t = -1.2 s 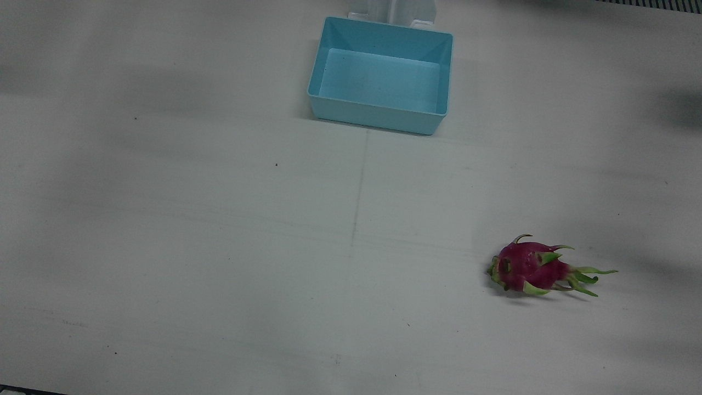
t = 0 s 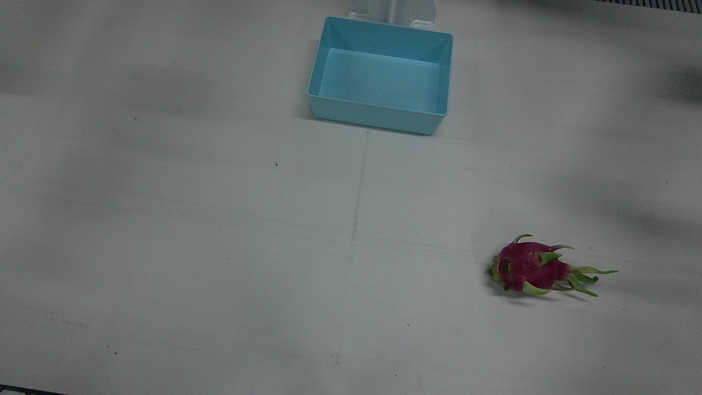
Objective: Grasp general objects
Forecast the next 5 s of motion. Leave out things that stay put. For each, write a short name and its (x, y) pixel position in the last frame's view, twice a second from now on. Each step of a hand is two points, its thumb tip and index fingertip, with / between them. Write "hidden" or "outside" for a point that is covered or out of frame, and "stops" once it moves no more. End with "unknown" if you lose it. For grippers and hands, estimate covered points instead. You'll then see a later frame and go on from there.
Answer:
pink dragon fruit: (536, 269) (536, 269) (536, 269) (536, 269) (536, 269) (536, 269) (535, 269) (534, 267) (533, 260) (532, 254) (513, 225)
white five-fingered robot hand: outside outside (597, 232)/(558, 286) (579, 233)/(544, 282) (560, 234)/(530, 279) (544, 235)/(517, 276) (541, 238)/(514, 279) (540, 239)/(511, 280) (539, 235)/(511, 273) (539, 230)/(510, 266) (522, 204)/(490, 233)

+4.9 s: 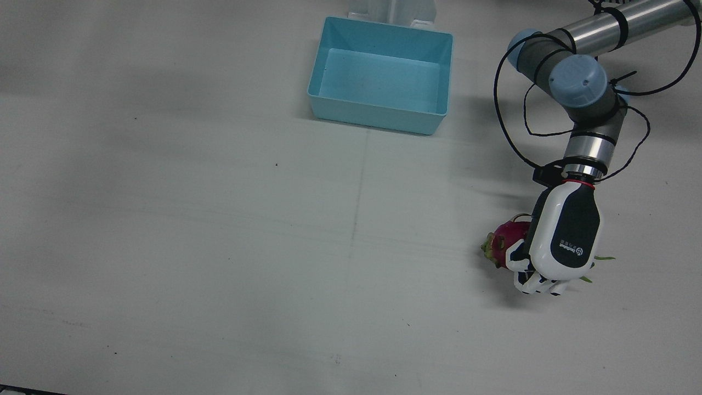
pink dragon fruit: (531, 249) (465, 162) (399, 74) (384, 44) (374, 19) (370, 10) (374, 17) (394, 45) (411, 70) stops
white five-fingered robot hand: (539, 227)/(510, 261) (477, 142)/(438, 158) (415, 58)/(367, 56) outside outside outside outside outside (385, 23)/(325, 13) (455, 105)/(416, 100) (525, 186)/(506, 188)

